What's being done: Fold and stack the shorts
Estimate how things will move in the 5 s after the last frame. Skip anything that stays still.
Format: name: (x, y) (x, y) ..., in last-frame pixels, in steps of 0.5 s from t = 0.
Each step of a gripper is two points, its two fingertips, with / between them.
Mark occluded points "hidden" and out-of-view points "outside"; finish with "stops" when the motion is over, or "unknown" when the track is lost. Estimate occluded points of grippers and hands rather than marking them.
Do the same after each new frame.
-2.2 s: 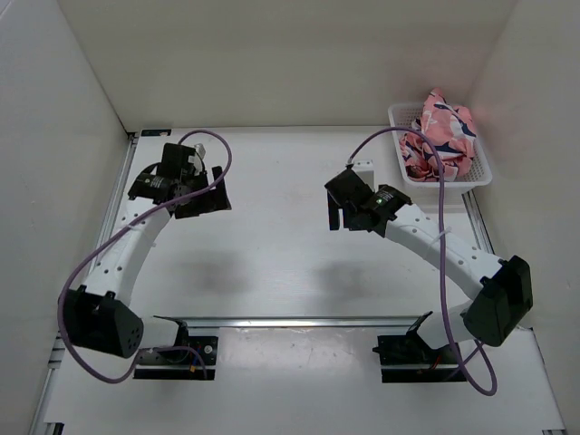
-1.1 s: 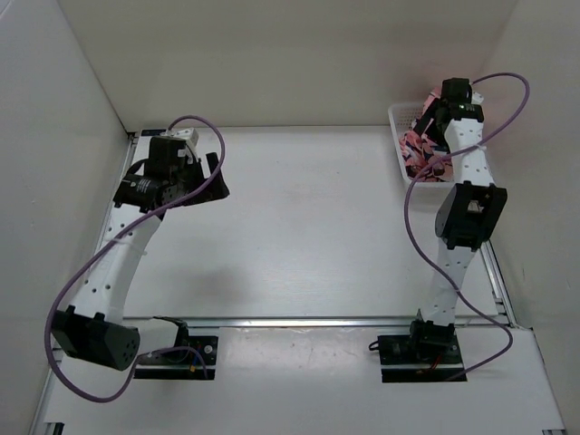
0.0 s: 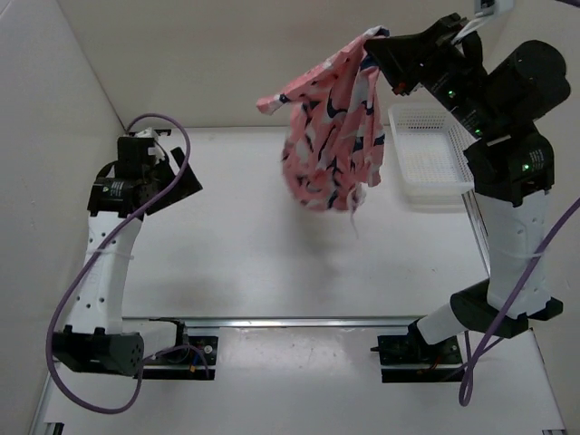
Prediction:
pink shark-print shorts: (332, 131) (277, 225) (262, 244) (261, 246) (261, 246) (266, 245) (283, 241) (300, 238) (301, 234) (302, 221) (311, 198)
robot's left gripper: (170, 200)/(200, 186) (175, 195)/(205, 181) (191, 267)/(213, 247) (198, 255)/(219, 234) (192, 240)/(214, 220) (176, 242)/(198, 221) (172, 240)/(195, 220) (208, 271)/(233, 255) (235, 274)/(238, 273) (240, 196)/(240, 196) (209, 224)/(233, 209)
robot's right gripper: (363, 40)/(363, 40) (326, 158)/(347, 166) (281, 243)/(306, 238) (294, 282)/(294, 282) (353, 245)/(356, 246) (275, 295)/(296, 285) (325, 273)/(325, 273) (368, 254)/(391, 263) (356, 261)/(368, 270) (356, 193)/(356, 193) (371, 230)/(382, 237)

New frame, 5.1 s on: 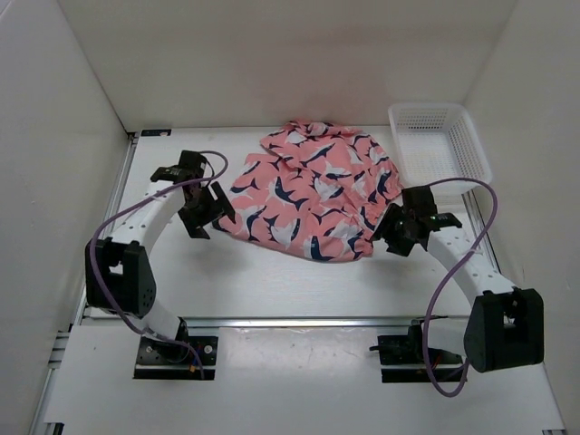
pink shark-print shorts: (313, 192) (313, 192) (313, 192) (314, 183) (299, 169) (271, 200) (266, 224) (279, 220) (291, 237) (302, 253) (308, 259)
robot's left gripper: (210, 236)/(234, 221) (208, 247)/(231, 232) (217, 231)/(231, 222) (225, 224)/(225, 224) (184, 124)/(184, 124) (92, 133)/(92, 133) (171, 90)/(171, 90) (203, 130)/(203, 130) (214, 173)/(214, 173) (240, 275)/(240, 275) (239, 295)/(251, 289)
robot's right gripper: (372, 238)/(387, 248) (369, 250)/(388, 267) (360, 244)/(373, 261) (367, 242)/(367, 242) (393, 160)/(393, 160) (415, 180)/(415, 180) (378, 171)/(378, 171) (355, 180)/(355, 180) (365, 198)/(365, 198) (393, 231)/(393, 231) (404, 248)/(404, 248)

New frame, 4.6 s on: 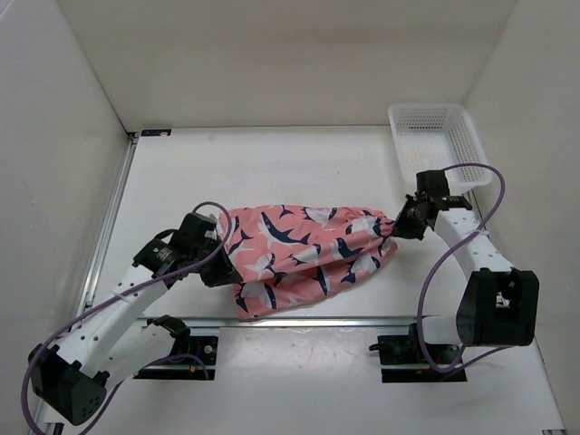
pink shark-print shorts: (304, 255) (309, 260) (313, 264) (310, 253) (295, 228) (290, 220) (292, 217) (296, 223) (297, 226) (297, 226) (308, 232)
robot's left gripper: (241, 279)/(241, 279) (232, 306)/(259, 294) (224, 276)/(250, 262) (240, 254)/(240, 254) (204, 213)/(230, 199) (210, 242)/(222, 236) (217, 220)/(217, 220) (218, 228)/(220, 227) (214, 231)/(232, 221) (228, 226)/(238, 221) (236, 244)/(244, 241)
robot's right gripper: (394, 234)/(394, 234) (403, 249)/(409, 253) (393, 247)/(414, 265) (386, 256)/(386, 256) (364, 229)/(385, 244) (373, 231)/(374, 232) (377, 208)/(377, 208) (387, 226)/(387, 226) (379, 236)/(400, 252) (370, 246)/(380, 258) (386, 240)/(386, 240)

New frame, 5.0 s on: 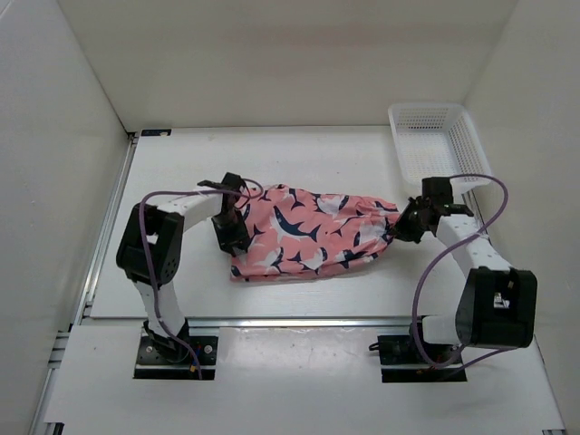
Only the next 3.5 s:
pink shark-print shorts: (309, 233) (311, 234) (296, 236) (282, 238) stops
robot's left gripper: (234, 254)/(245, 250) (244, 246)/(244, 246) (248, 241)/(248, 241) (243, 240)/(243, 240) (212, 204)/(224, 198) (255, 207)/(255, 207) (254, 218)/(254, 218) (214, 177)/(245, 169)
robot's right gripper: (390, 234)/(390, 234) (377, 210)/(377, 211) (293, 219)/(293, 219) (263, 231)/(263, 231) (262, 231)/(281, 223) (307, 223)/(307, 223) (305, 230)/(308, 229) (364, 194)/(397, 202)

